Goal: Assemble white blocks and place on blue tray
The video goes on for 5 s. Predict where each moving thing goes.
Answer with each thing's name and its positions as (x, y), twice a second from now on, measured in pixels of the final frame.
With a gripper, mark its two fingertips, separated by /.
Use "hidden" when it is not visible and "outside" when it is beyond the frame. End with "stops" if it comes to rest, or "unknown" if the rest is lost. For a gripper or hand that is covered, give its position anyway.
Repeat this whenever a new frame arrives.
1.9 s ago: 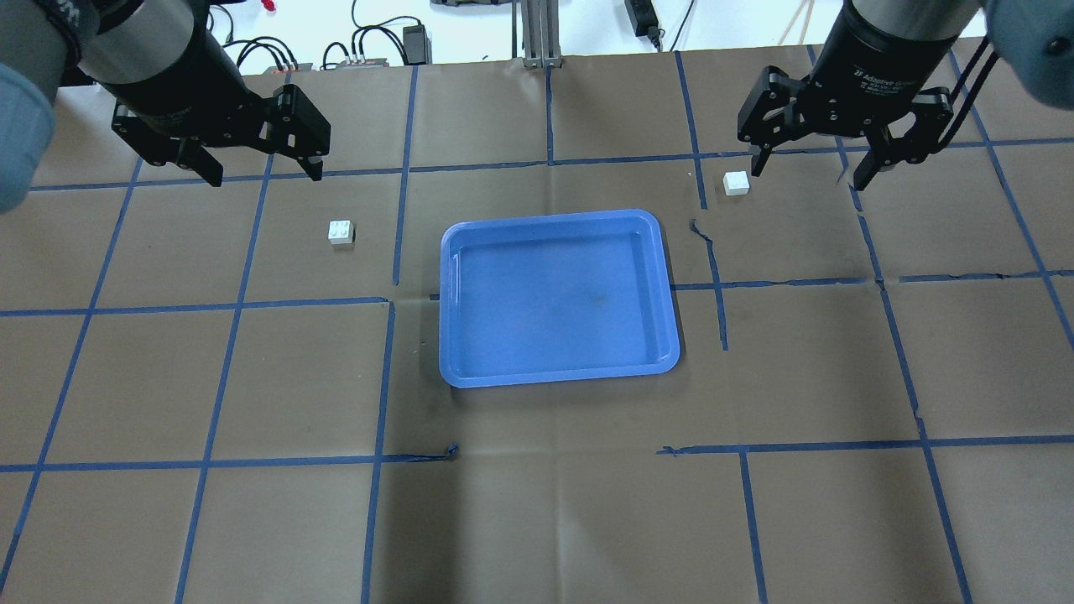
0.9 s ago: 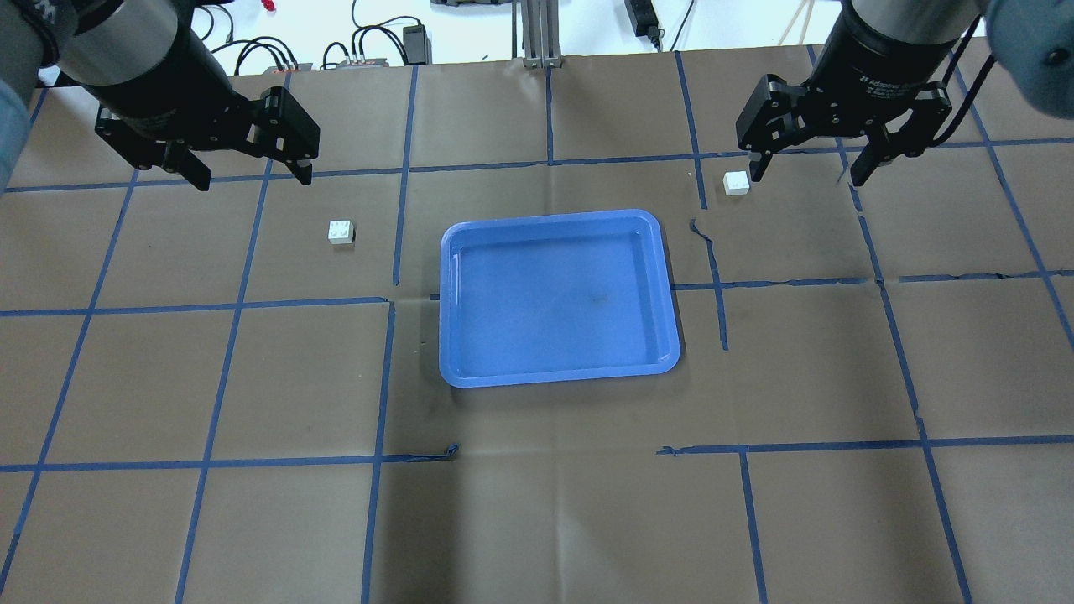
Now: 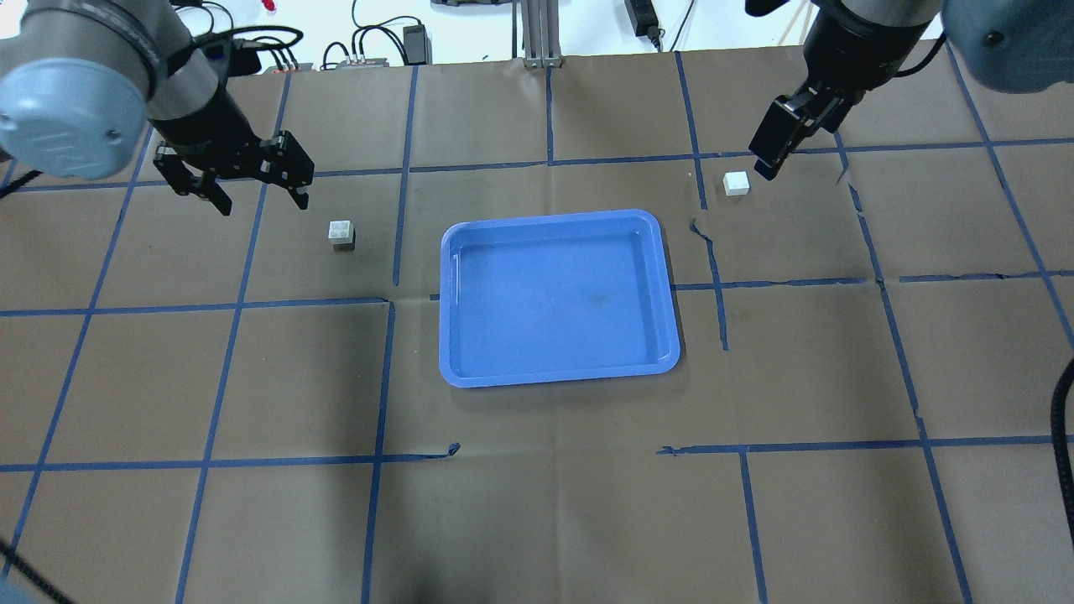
white block: (341, 233) (341, 233) (341, 233) (341, 233) (346, 229) (386, 219) hidden hidden (549, 303) stops
white block: (735, 183) (735, 183) (735, 183) (735, 183) (735, 183) (735, 183) (735, 183) (735, 183) (737, 175) (743, 157) (759, 128)
robot's left gripper: (244, 218)/(311, 212) (278, 225)/(334, 222) (309, 232)/(361, 230) (332, 239)/(366, 238) (341, 232)/(361, 231) (422, 224)/(442, 232) (502, 264)/(512, 283) (538, 289)/(540, 310) (550, 294)/(551, 314) stops
robot's right gripper: (765, 169)/(817, 123) (784, 130)/(800, 74) (813, 100)/(805, 48) (784, 128)/(769, 82) (763, 162)/(750, 115) (752, 193)/(739, 148) (748, 205)/(735, 162) (744, 201)/(733, 164) (740, 189)/(734, 169) (748, 166)/(743, 148) (762, 139)/(759, 121)

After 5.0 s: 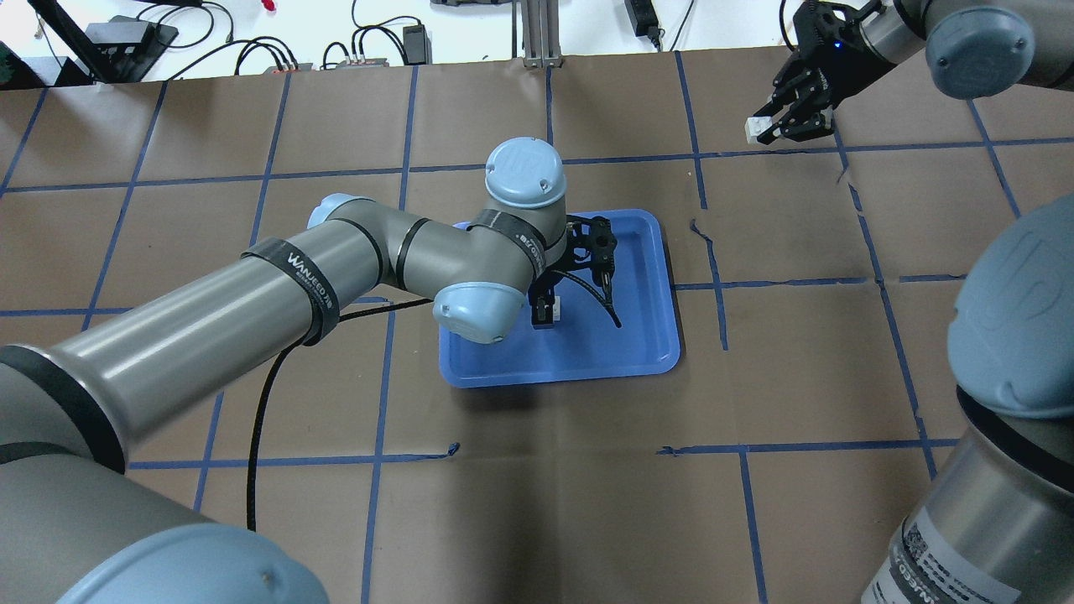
white block: (759, 128) (763, 136) (749, 150) (692, 179) (616, 229) (595, 267) (583, 298) (578, 301) (573, 304) stops
robot's left gripper: (549, 291)/(550, 320) (540, 263)/(543, 310) (463, 236)/(470, 293) (354, 233)/(371, 300) (271, 207)/(346, 254) (223, 206)/(324, 210) (201, 199)/(302, 194) (199, 195)/(301, 189) (201, 183)/(302, 177) (197, 180)/(298, 173) (193, 178)/(294, 171)
robot's right gripper: (761, 140)/(758, 122) (766, 147)/(763, 127) (751, 163)/(750, 143) (695, 189)/(695, 169) (610, 243)/(612, 222) (595, 292)/(597, 271) (583, 310)/(585, 289) (573, 319)/(574, 298) stops

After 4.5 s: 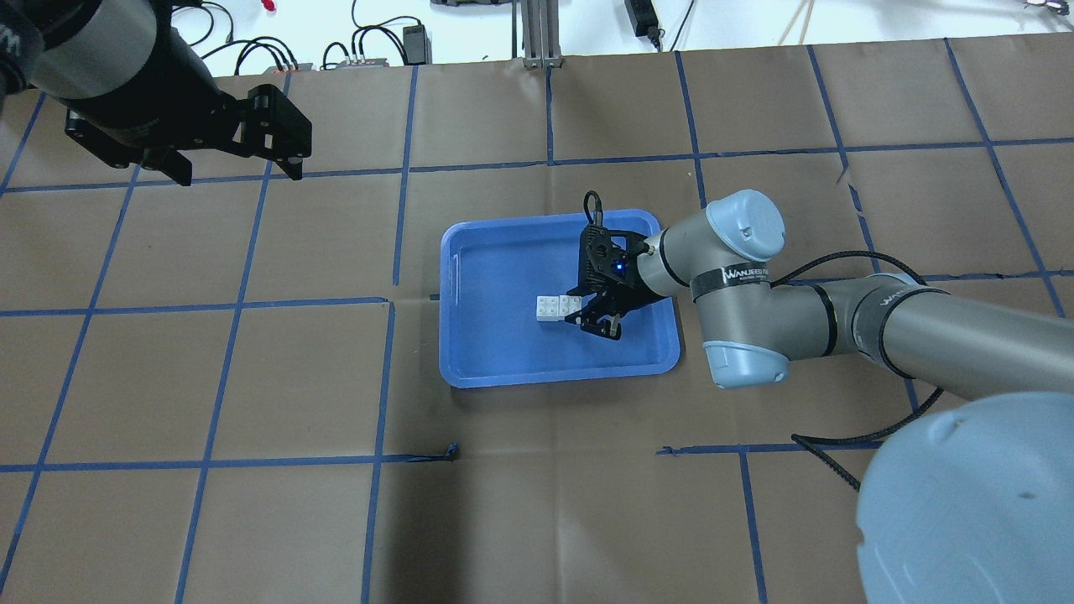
robot's right gripper: (572, 318)/(573, 297) (571, 319)/(572, 298) (571, 320)/(572, 299) (571, 320)/(572, 299) (570, 318)/(572, 298) (570, 318)/(572, 297) (569, 320)/(572, 295) (567, 321)/(569, 292) (572, 299)/(577, 250) (604, 248)/(615, 196) (685, 184)/(714, 144)

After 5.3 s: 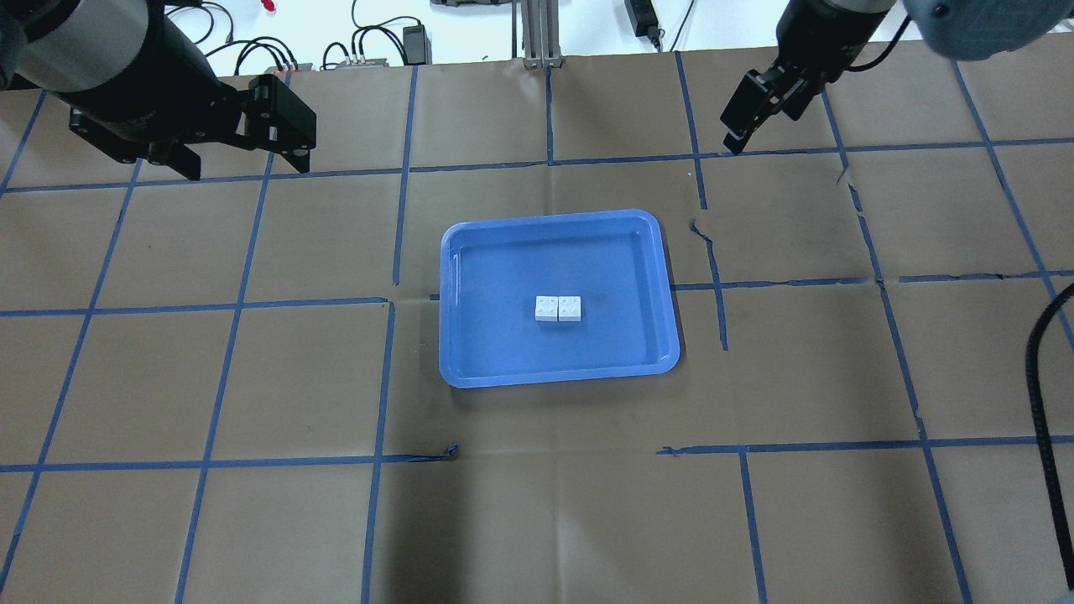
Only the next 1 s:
robot's right gripper: (736, 146)/(793, 117) (766, 146)/(857, 147) (756, 157)/(852, 163)

